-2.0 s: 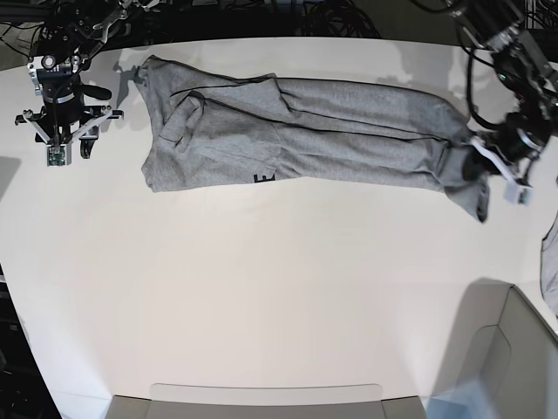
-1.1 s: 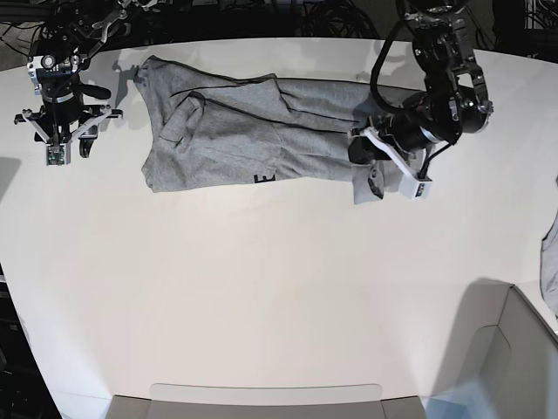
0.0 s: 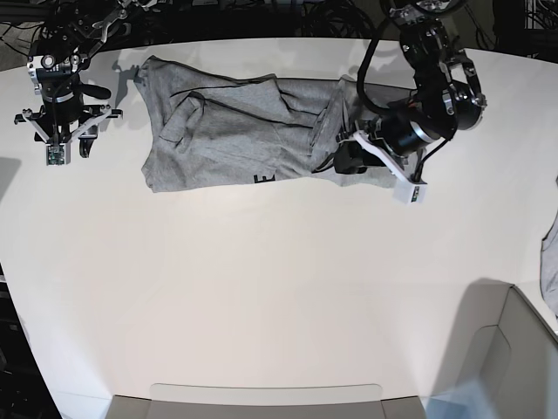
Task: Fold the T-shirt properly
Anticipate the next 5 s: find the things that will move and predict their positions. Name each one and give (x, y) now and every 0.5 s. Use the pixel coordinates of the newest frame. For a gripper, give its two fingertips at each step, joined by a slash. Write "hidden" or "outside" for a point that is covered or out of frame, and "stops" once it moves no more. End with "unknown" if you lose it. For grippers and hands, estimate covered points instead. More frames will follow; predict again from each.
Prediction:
grey T-shirt with black lettering: (274, 132) (274, 132) (274, 132) (274, 132) (274, 132) (278, 132) (284, 133) (265, 148) (248, 165) (282, 157) (284, 153)
robot's left gripper: (340, 160)/(334, 159) (367, 142)/(366, 142) (308, 140)/(307, 140) (322, 142)/(321, 142) (333, 138)/(332, 137) (333, 138)/(333, 138) (337, 137)/(337, 137) (353, 148)/(352, 148) (384, 143)/(384, 143) (407, 138)/(407, 138) (407, 138)/(406, 139)
robot's right gripper: (81, 153)/(63, 152) (82, 153)/(63, 152) (111, 169)/(93, 170) (146, 155)/(128, 159) (152, 124)/(137, 126) (163, 129)/(150, 129) (204, 134)/(199, 135) (151, 165)/(148, 165) (144, 216)/(141, 217) (263, 194)/(259, 195) (301, 170)/(297, 171)

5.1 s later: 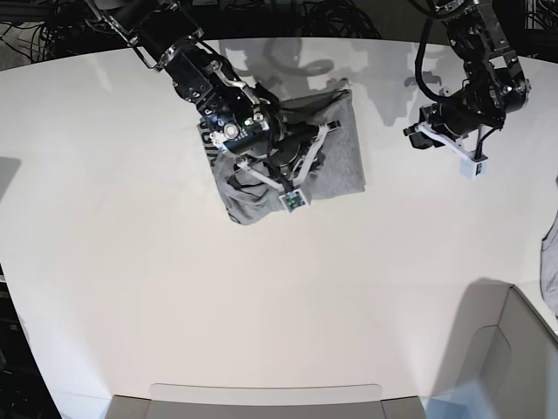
grey T-shirt with black lettering: (284, 153) (287, 153) (289, 153) (290, 150) (290, 148) (290, 148) (290, 148) (290, 149) (289, 151) (300, 148) (314, 154)
robot's left gripper: (407, 138)/(406, 139) (406, 138)/(405, 138) (404, 138)/(403, 138) (400, 129)/(400, 129) (401, 125)/(400, 125) (401, 126)/(401, 126) (401, 135)/(400, 135) (322, 144)/(322, 144) (286, 91)/(286, 91) (369, 172)/(369, 172) (346, 199)/(345, 199)
robot's right gripper: (309, 163)/(303, 165) (364, 138)/(345, 151) (265, 185)/(263, 186) (327, 95)/(327, 96) (284, 178)/(284, 178) (341, 220)/(341, 220) (337, 216)/(336, 217) (165, 211)/(165, 211) (194, 171)/(194, 171) (257, 109)/(256, 109) (191, 155)/(191, 155)

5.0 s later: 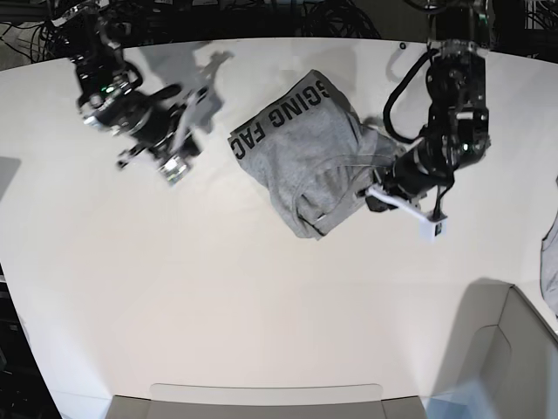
grey T-shirt with black lettering: (314, 154) (314, 154) (330, 164) (339, 174) (333, 178) (331, 176) (352, 155) (399, 168) (406, 172) stops
robot's left gripper: (346, 199)/(345, 199) (277, 94)/(276, 94) (302, 106)/(301, 105) (367, 166)/(366, 166) (305, 164)/(304, 164) (338, 159)/(337, 158) (440, 171)/(439, 171) (487, 160)/(487, 160) (514, 166)/(513, 166) (454, 194)/(454, 194) (369, 153)/(368, 153)
robot's right gripper: (191, 155)/(191, 155) (191, 199)/(191, 199) (254, 147)/(254, 148) (223, 157)/(223, 157) (172, 151)/(172, 151) stops

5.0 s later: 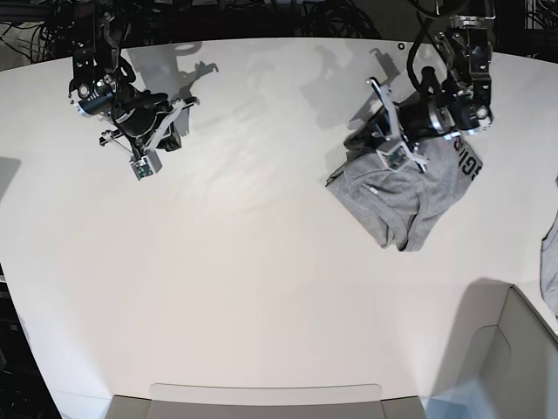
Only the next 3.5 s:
grey T-shirt with black lettering: (406, 172) (409, 177) (417, 181) (423, 184) stops
robot's left gripper: (369, 153)/(368, 153) (401, 188)/(401, 188) (439, 205)/(439, 205) (445, 227)/(445, 227) (458, 138)/(458, 138) (504, 62)/(503, 62) (480, 12)/(480, 12) outside
robot's right gripper: (172, 147)/(171, 147) (171, 147)/(171, 147) (171, 144)/(171, 144) (173, 156)/(173, 156) (187, 118)/(186, 118) (209, 46)/(209, 46) outside outside

